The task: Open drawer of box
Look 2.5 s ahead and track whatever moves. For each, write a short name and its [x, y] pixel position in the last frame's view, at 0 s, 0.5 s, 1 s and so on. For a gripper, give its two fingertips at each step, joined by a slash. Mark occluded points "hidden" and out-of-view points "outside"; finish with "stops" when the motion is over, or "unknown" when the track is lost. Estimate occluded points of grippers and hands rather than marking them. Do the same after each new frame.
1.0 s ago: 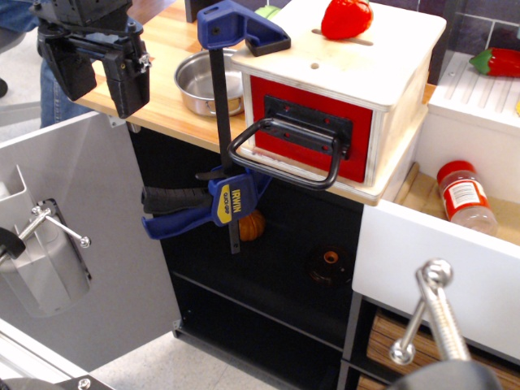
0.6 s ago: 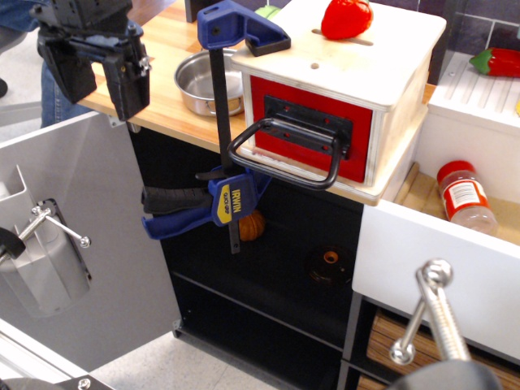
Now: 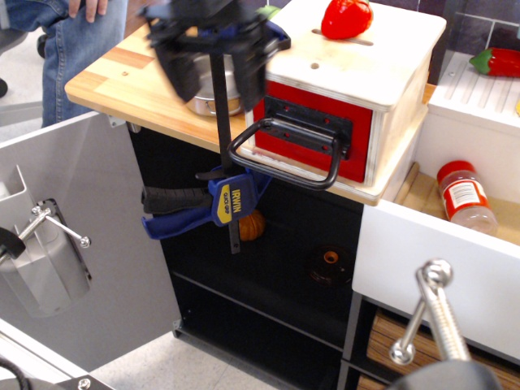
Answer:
red-fronted wooden drawer with black handle: [304, 134] [304, 134] [304, 134] [304, 134] [304, 134] [291, 154]
black robot gripper: [188, 98]/[250, 109] [243, 133]/[303, 148] [251, 148]/[309, 163] [261, 156]/[316, 173] [257, 161]/[313, 179] [229, 203]/[284, 222]

